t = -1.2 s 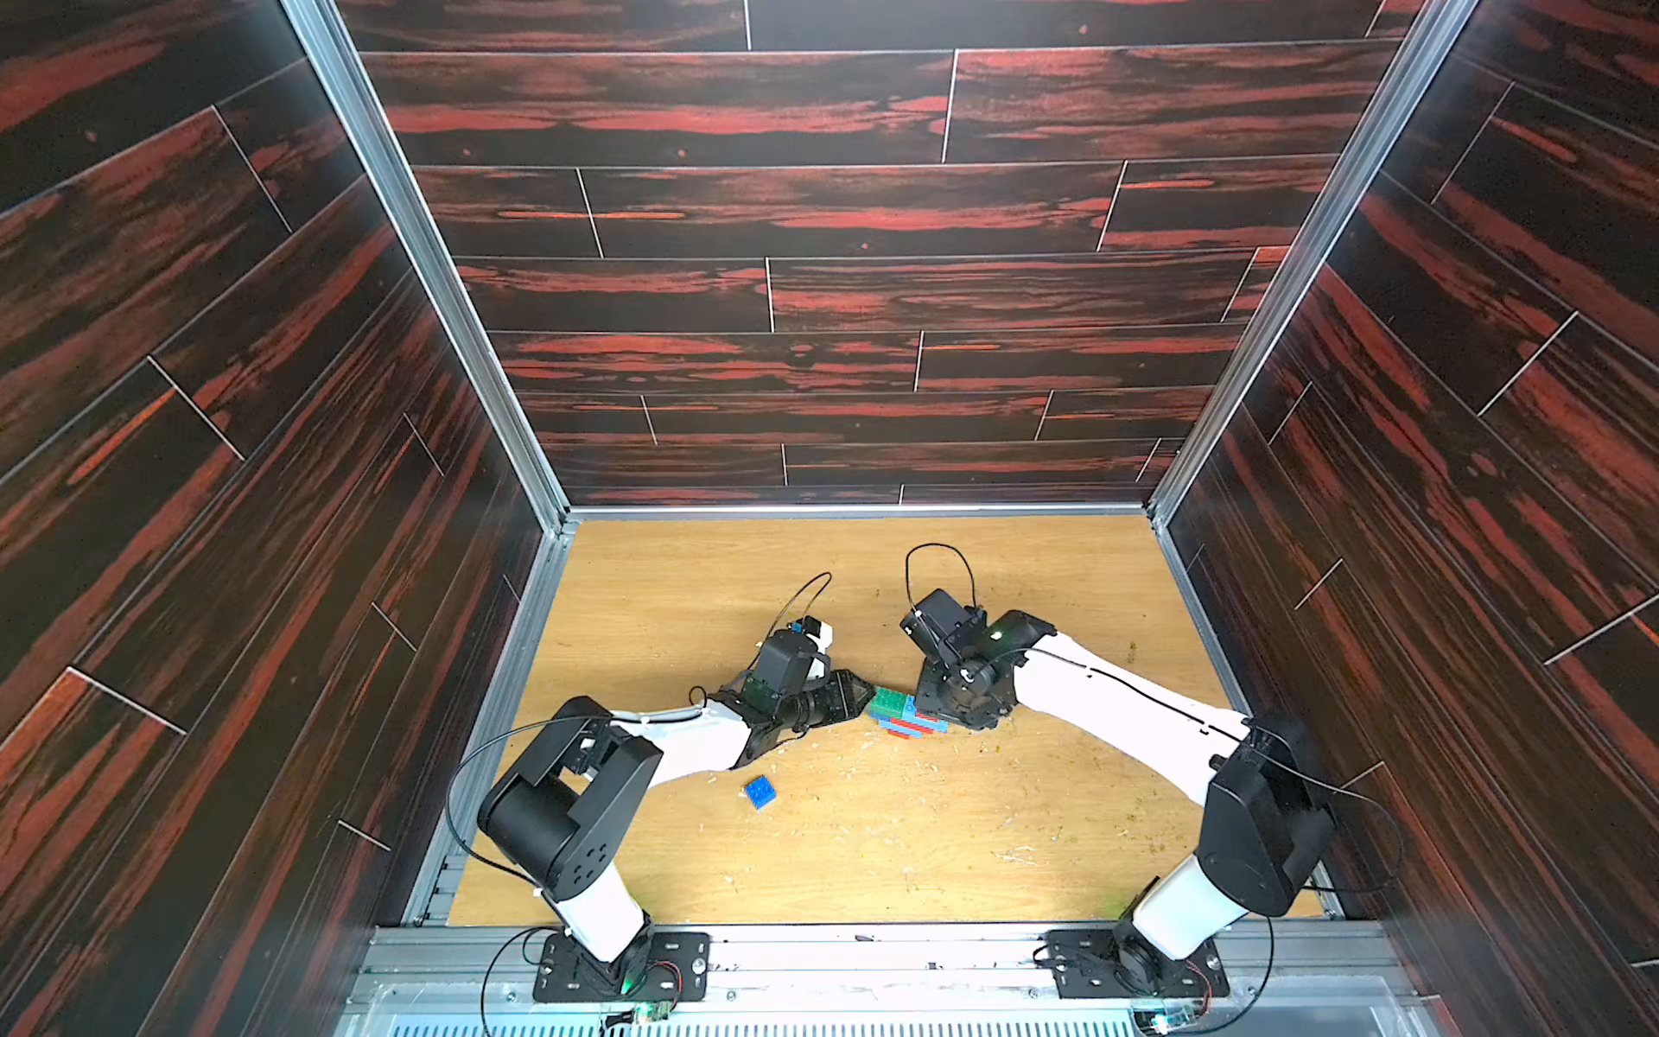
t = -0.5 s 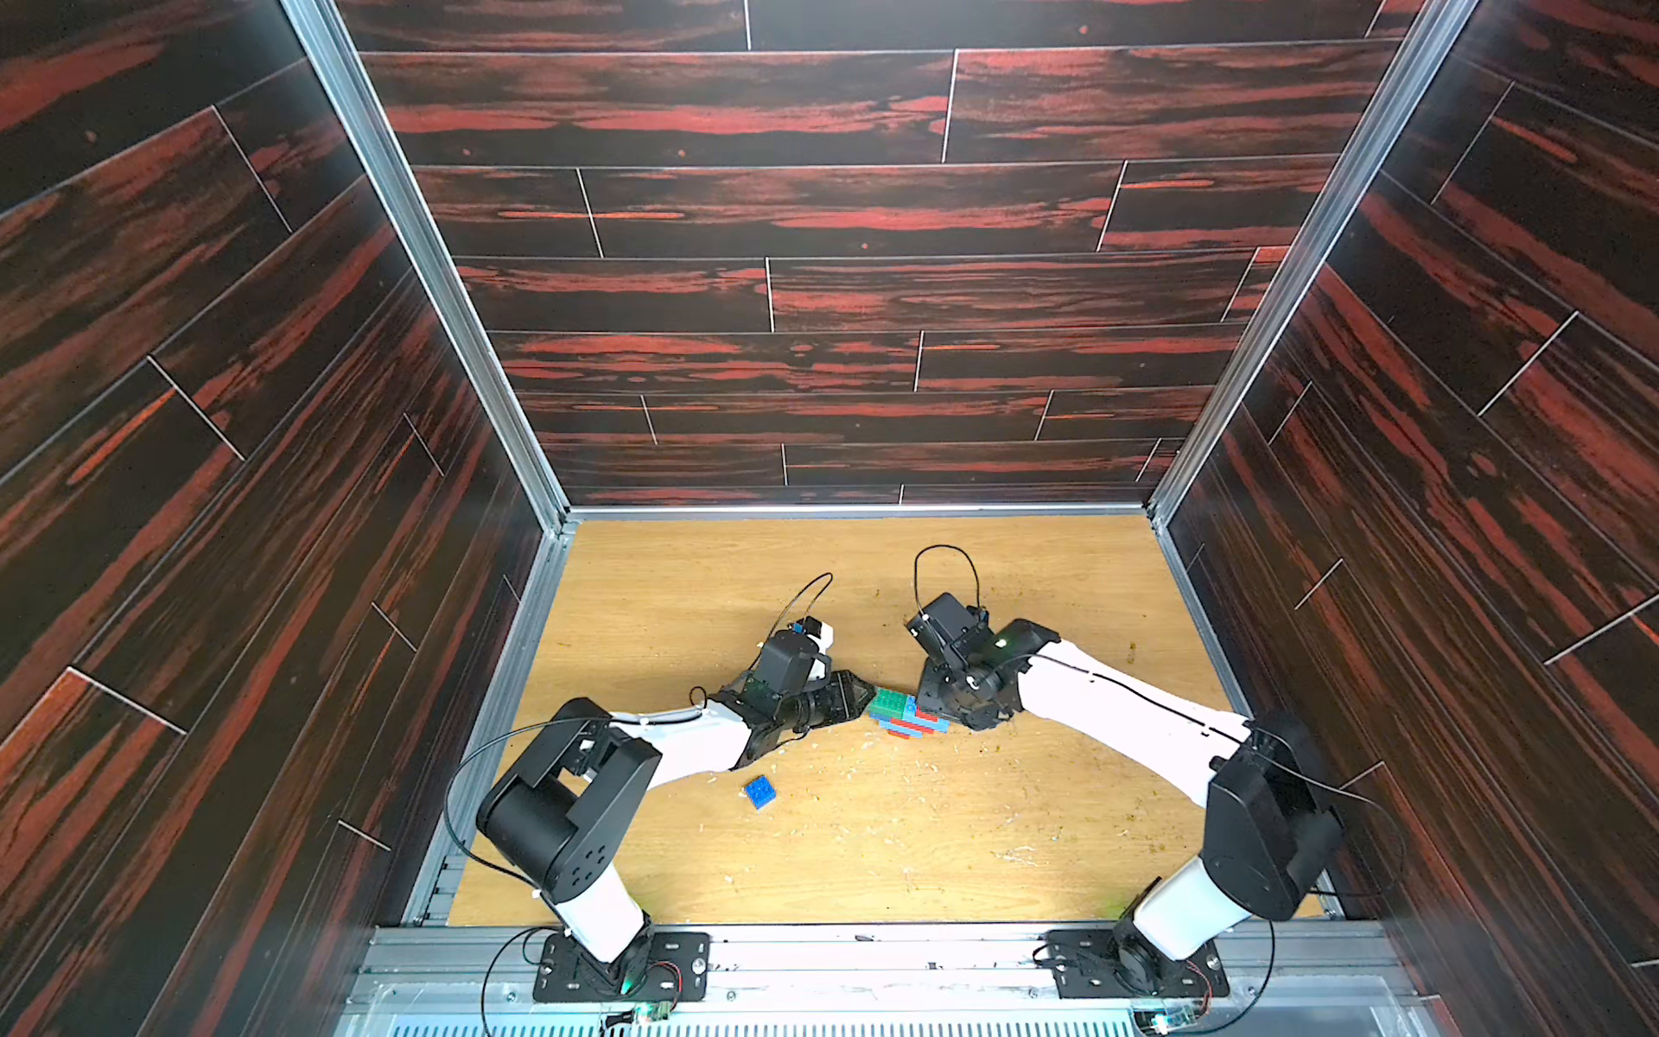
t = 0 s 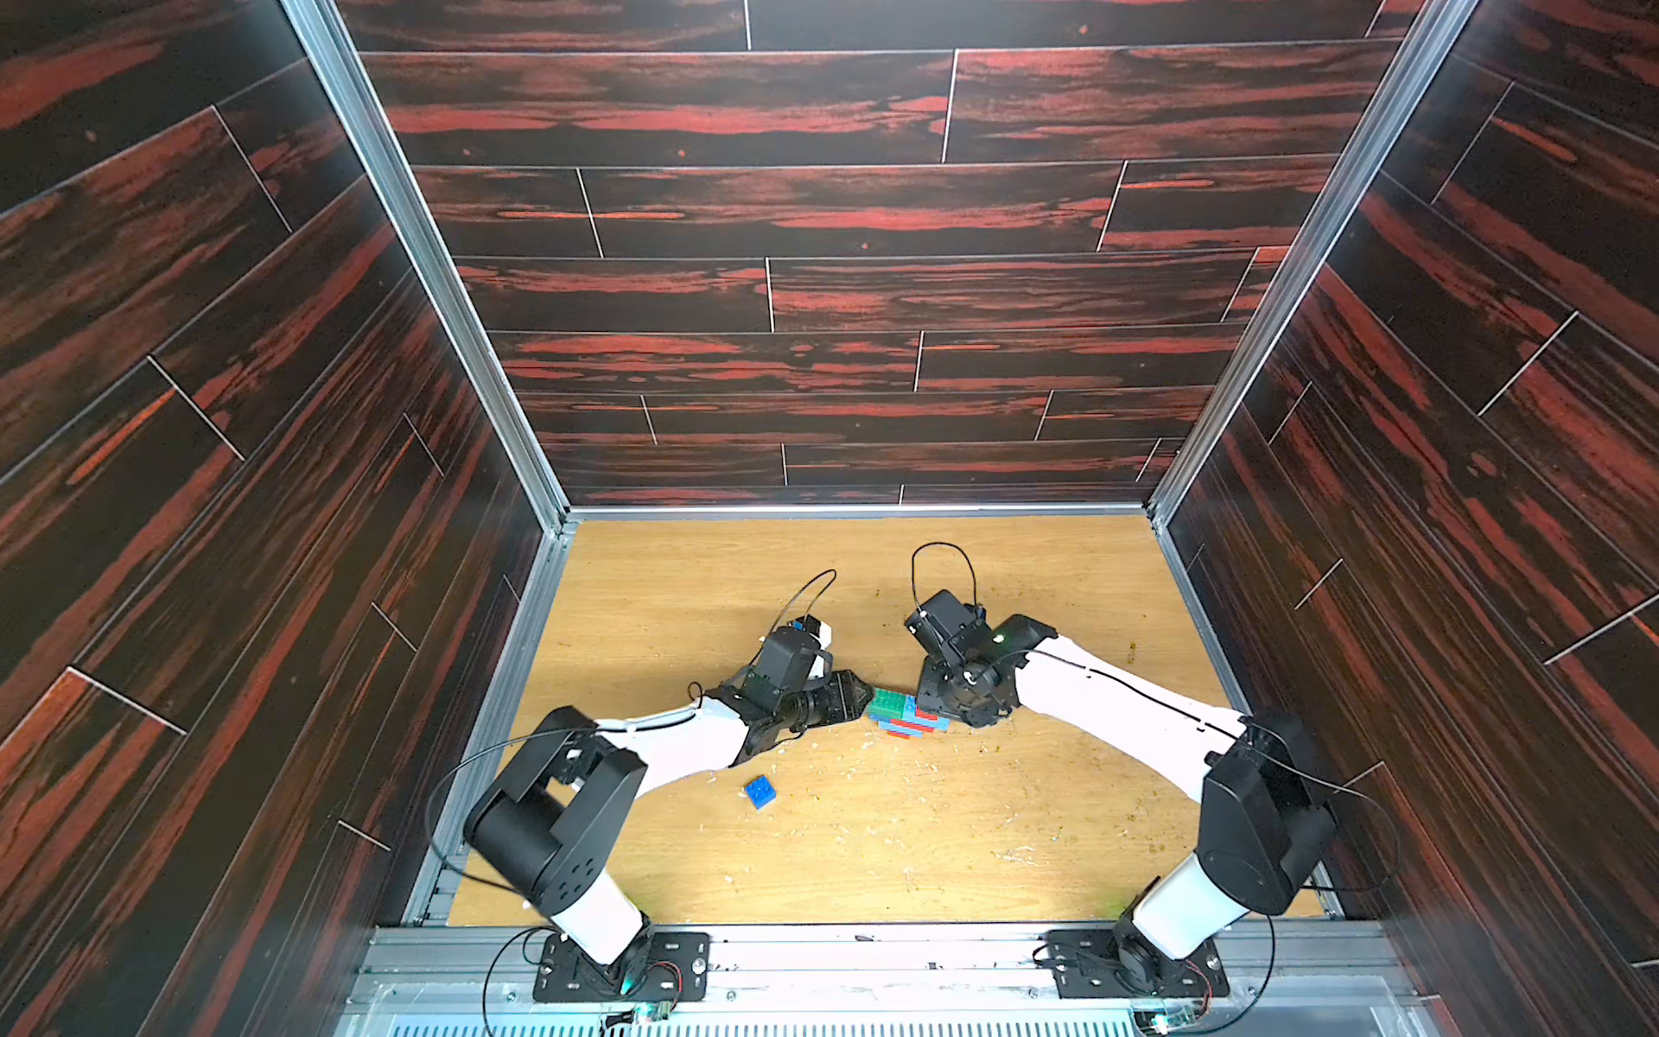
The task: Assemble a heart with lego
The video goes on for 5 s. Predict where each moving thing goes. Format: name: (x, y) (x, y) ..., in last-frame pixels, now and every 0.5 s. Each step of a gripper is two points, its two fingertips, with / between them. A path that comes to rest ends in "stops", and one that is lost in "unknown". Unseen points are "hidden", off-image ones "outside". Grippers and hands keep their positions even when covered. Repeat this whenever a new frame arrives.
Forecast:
robot's left gripper: (846, 699)/(872, 693) (755, 701)/(796, 694) (723, 794)/(768, 790) (746, 790)/(784, 785) (741, 801)/(773, 794) (749, 792)/(776, 786) (795, 724)/(818, 724) (864, 706)/(886, 709) (871, 692)/(893, 698) stops
robot's right gripper: (930, 699)/(956, 707) (920, 677)/(955, 681) (947, 680)/(989, 683) (956, 685)/(996, 688) (960, 689)/(995, 691) (962, 693)/(995, 695) (961, 693)/(989, 696) (941, 700)/(971, 705) (937, 699)/(966, 705) stops

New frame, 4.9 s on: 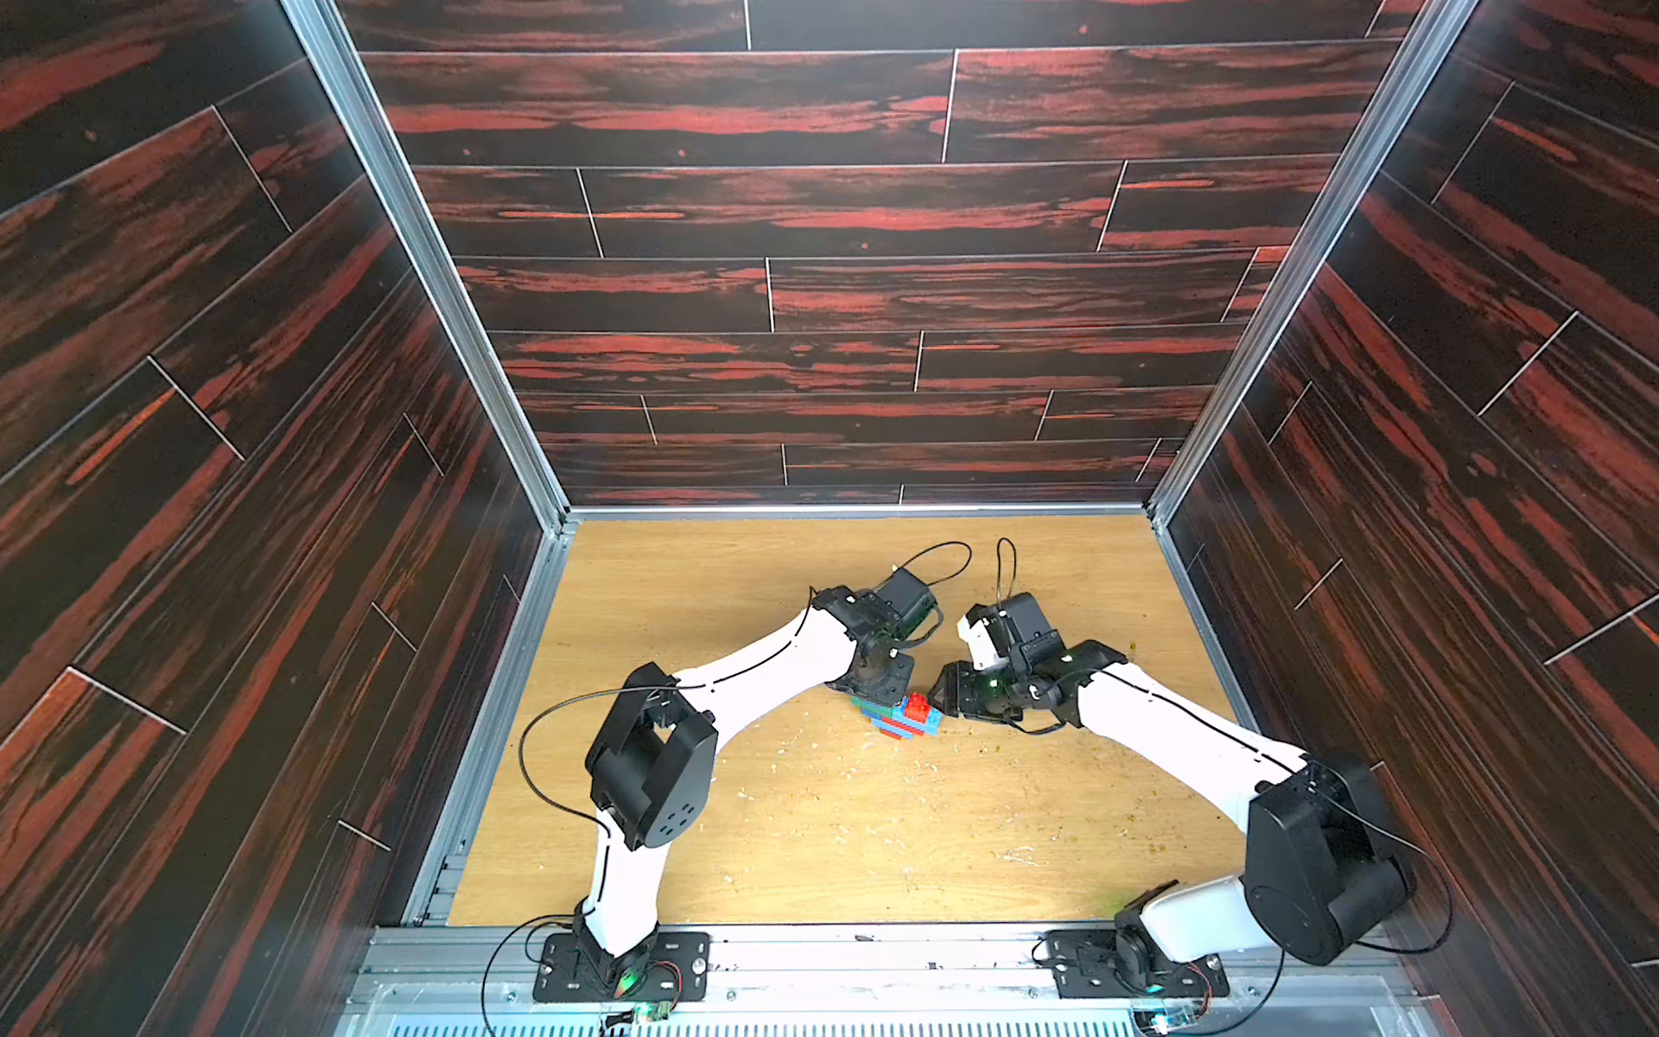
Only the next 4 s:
robot's left gripper: (866, 686)/(887, 693) (870, 688)/(890, 695) (866, 689)/(887, 696) (843, 664)/(880, 671) (736, 669)/(783, 661) (701, 651)/(753, 639) (563, 663)/(627, 633) (587, 680)/(648, 659) (585, 665)/(646, 643)
robot's right gripper: (929, 699)/(957, 704) (926, 700)/(953, 704) (922, 696)/(947, 700) (921, 687)/(958, 683) (897, 731)/(922, 705) (895, 702)/(908, 700) (1007, 619)/(1065, 622) (1037, 638)/(1099, 635) (1041, 630)/(1104, 628)

